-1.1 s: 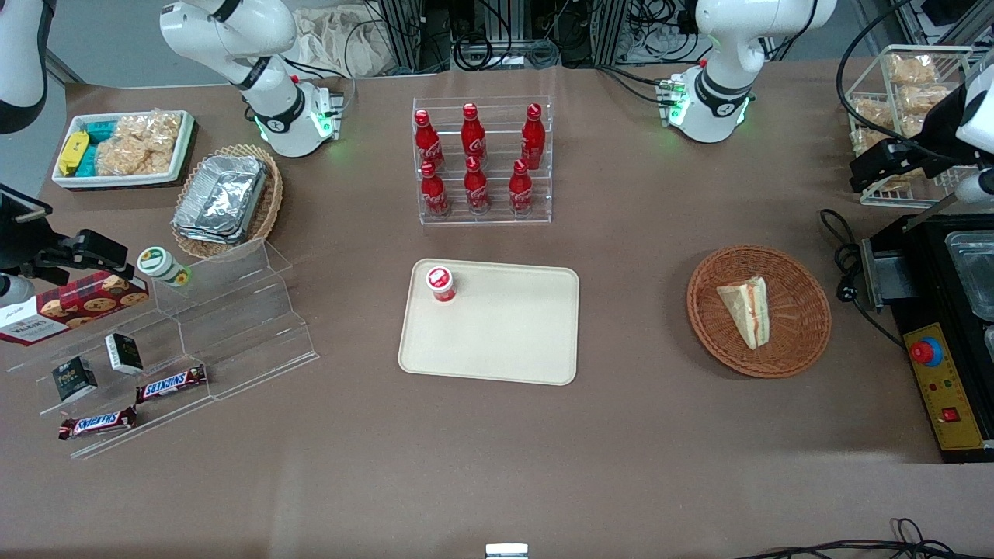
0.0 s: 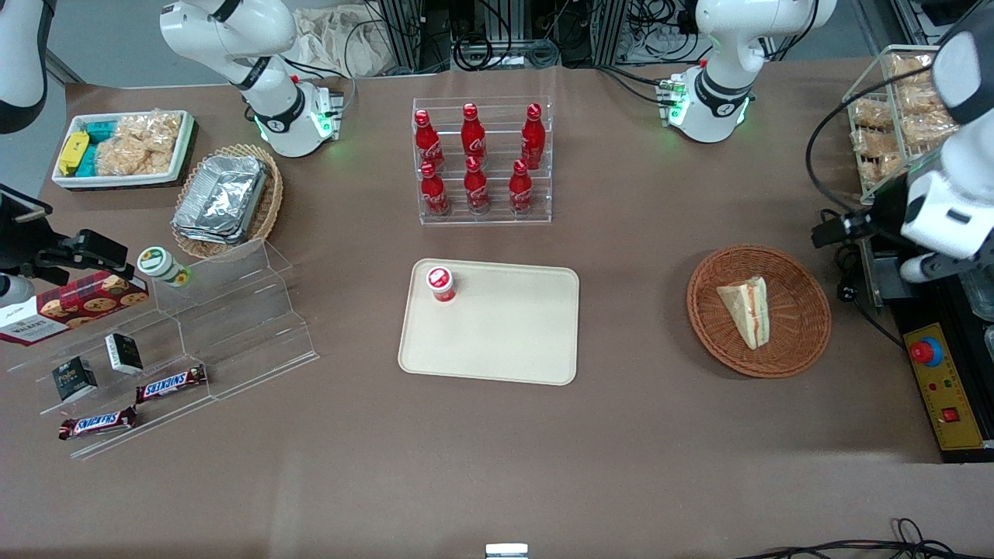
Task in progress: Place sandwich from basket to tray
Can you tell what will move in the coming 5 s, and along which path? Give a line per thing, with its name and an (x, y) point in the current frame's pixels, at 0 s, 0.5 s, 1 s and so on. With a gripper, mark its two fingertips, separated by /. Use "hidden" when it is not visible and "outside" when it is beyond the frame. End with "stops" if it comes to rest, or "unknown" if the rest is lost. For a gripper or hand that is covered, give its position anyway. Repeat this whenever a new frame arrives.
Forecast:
wrapped triangular sandwich: (747, 309) (747, 309) (747, 309) (753, 313) (760, 319) (783, 302) (782, 249) (658, 227) (569, 297) hidden hidden
gripper: (820, 252)/(873, 237) (774, 291)/(818, 276) (749, 312)/(787, 297) (738, 314)/(773, 299) (749, 319)/(763, 312) (794, 311)/(809, 304) (790, 239)/(812, 234) (632, 192)/(653, 186) (553, 282)/(569, 277) (538, 313)/(552, 309) (541, 320)/(557, 315)

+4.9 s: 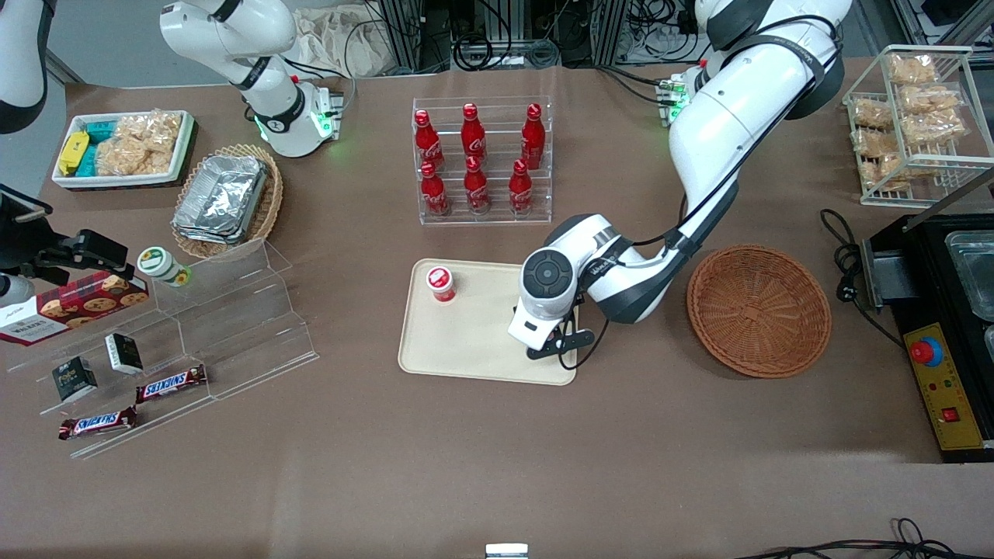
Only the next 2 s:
gripper: (542, 319)/(557, 315) (528, 333)/(567, 318) (609, 329)/(655, 299) (696, 327)/(741, 292) (766, 315)/(820, 289)

